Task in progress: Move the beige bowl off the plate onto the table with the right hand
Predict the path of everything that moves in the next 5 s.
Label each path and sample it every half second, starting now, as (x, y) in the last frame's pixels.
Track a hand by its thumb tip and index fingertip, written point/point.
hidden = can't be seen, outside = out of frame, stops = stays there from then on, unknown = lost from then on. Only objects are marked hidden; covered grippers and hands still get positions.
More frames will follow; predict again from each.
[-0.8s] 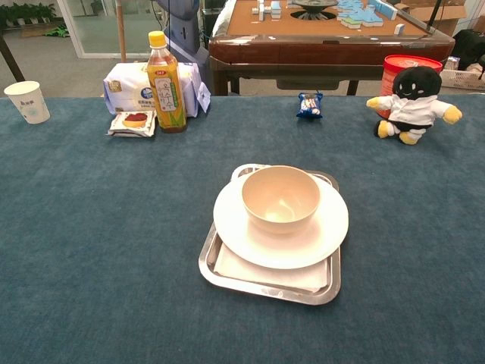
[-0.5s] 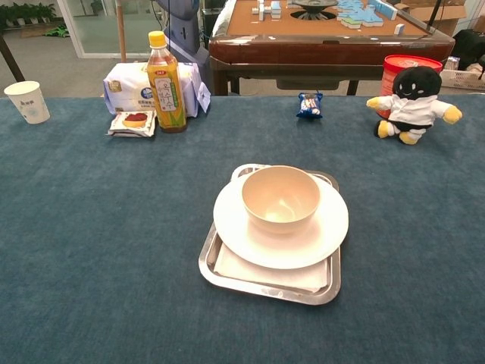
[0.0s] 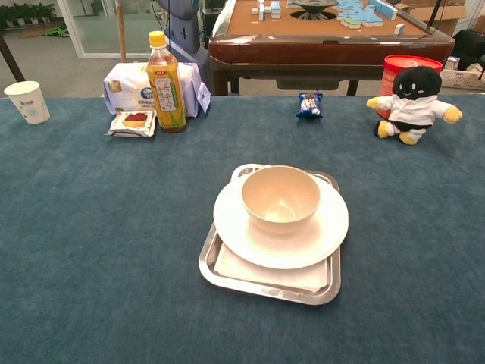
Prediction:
beige bowl: (281, 199) (281, 199) (281, 199) (281, 199) (281, 199) (281, 199) (282, 200) (291, 198) (313, 184) (326, 166) (368, 167)
right robot hand: outside (470, 179)/(478, 148) (389, 187)/(379, 163) (345, 203)/(336, 180) (329, 214)/(319, 193) (322, 216)/(315, 199) (316, 219)/(313, 206) (315, 220)/(318, 210) (318, 214)/(324, 202) (327, 196)/(335, 185) (364, 198)/(374, 186)

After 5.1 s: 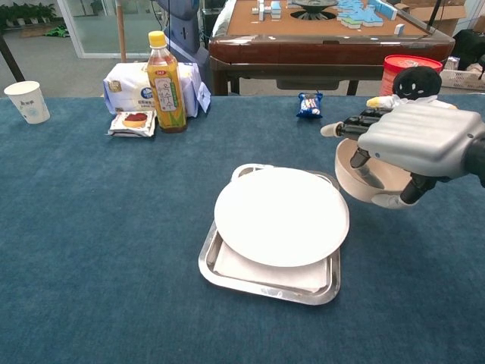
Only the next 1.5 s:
beige bowl: (376, 169) (383, 195) (384, 199) (384, 200)
right robot hand: (372, 199)/(382, 187) (380, 224)/(389, 212) (387, 224)/(366, 191) (436, 187)/(406, 143)

